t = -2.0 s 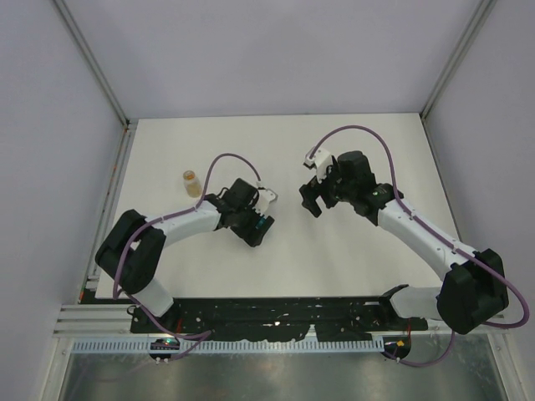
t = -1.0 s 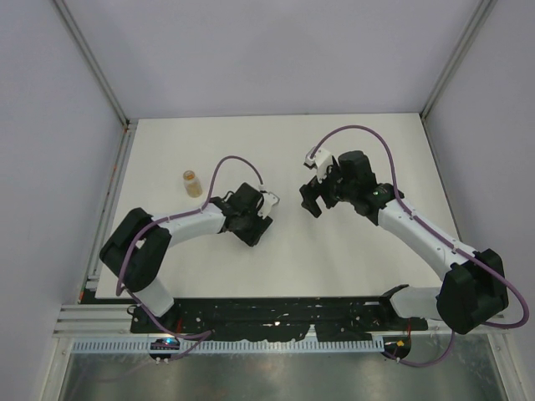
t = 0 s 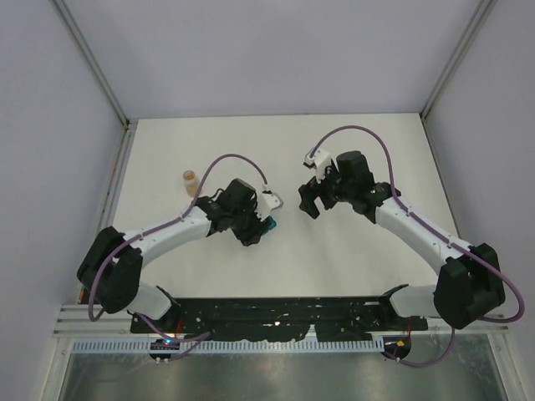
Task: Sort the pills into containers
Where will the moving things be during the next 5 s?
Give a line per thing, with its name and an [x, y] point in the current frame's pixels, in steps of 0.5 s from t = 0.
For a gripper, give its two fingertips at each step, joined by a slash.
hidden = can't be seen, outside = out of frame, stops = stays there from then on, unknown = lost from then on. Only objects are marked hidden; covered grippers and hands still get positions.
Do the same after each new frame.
robot's right gripper: [301, 207]/[318, 188] [285, 217]/[295, 197] [269, 227]/[270, 206] [265, 234]/[264, 214] [267, 236]/[263, 216] [268, 238]/[263, 219] [269, 241]/[264, 223] [272, 234]/[269, 216] [274, 218]/[278, 201] [266, 211]/[273, 202] [265, 208]/[270, 199]

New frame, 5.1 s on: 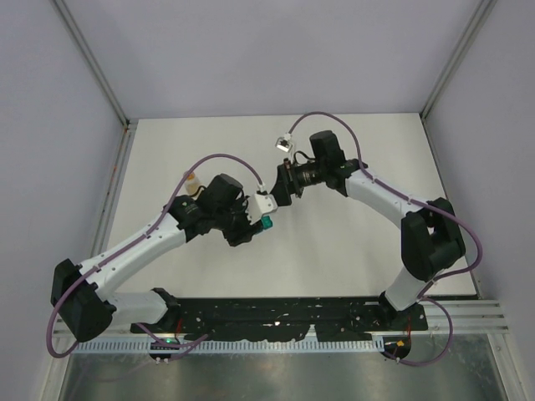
robot's right gripper: [263, 207]/[269, 198] [258, 218]/[265, 209] [259, 222]/[265, 212] [272, 226]/[278, 210] [275, 203]/[283, 190] [268, 203]/[277, 194] [258, 213]/[266, 205] [259, 217]/[266, 209] [259, 219]/[265, 212] stops

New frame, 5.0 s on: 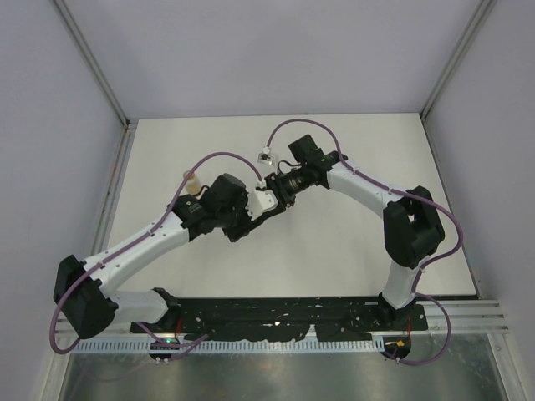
teal pill organizer: hidden hidden hidden hidden hidden hidden [252, 217] [262, 217] [262, 217] [263, 216] [264, 211]
robot's left gripper: [242, 220]/[248, 233] [242, 221]/[248, 233] [243, 219]/[249, 231] [243, 219]/[249, 231] [242, 219]/[249, 231] [242, 216]/[252, 235] [242, 215]/[252, 239] [251, 224]/[256, 237] [253, 228]/[257, 237] [247, 219]/[254, 236] [237, 211]/[245, 229]

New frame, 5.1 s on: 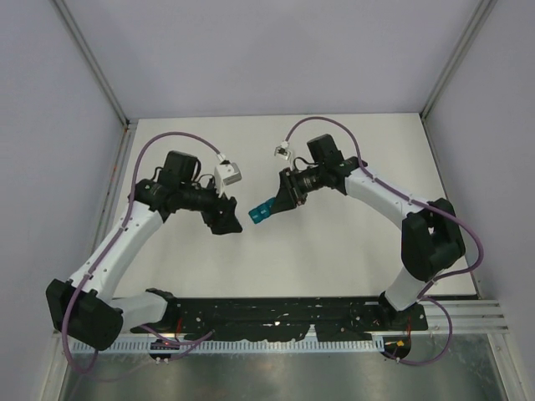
teal pill organizer: [264, 211] [270, 206] [274, 208] [277, 208] [287, 204] [301, 203] [314, 204] stops
robot's left gripper: [234, 211]/[243, 229] [223, 204]/[236, 221] [219, 202]/[233, 220] [220, 203]/[234, 221] [220, 204]/[234, 222] [220, 204]/[234, 222] [219, 204]/[234, 223] [214, 201]/[231, 222] [200, 197]/[224, 217] [192, 185]/[219, 200] [207, 192]/[232, 209]
robot's right gripper: [270, 212]/[272, 209] [274, 208]/[278, 207] [277, 211]/[281, 212] [280, 210]/[285, 211] [289, 206]/[293, 207] [304, 208]/[310, 210] [318, 206]/[328, 211] [332, 207]/[350, 208] [354, 179]/[382, 171] [355, 178]/[383, 168] [360, 181]/[390, 170]

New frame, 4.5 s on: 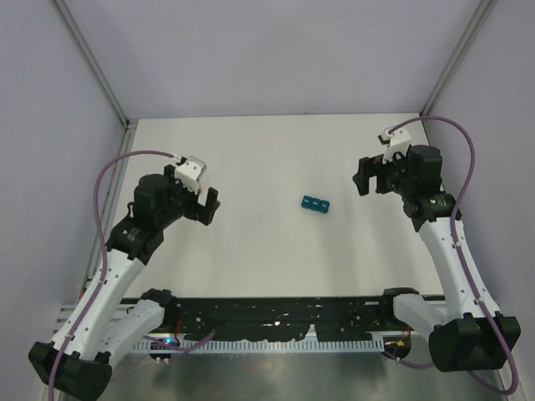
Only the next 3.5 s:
robot's left gripper: [192, 186]/[219, 202] [206, 192]/[231, 208] [205, 188]/[231, 204] [204, 187]/[230, 203] [204, 188]/[230, 204] [205, 189]/[230, 206] [217, 204]/[237, 226] [216, 202]/[237, 224]
robot's right gripper: [354, 178]/[383, 168] [359, 181]/[389, 169] [364, 182]/[394, 171] [364, 183]/[394, 171] stops

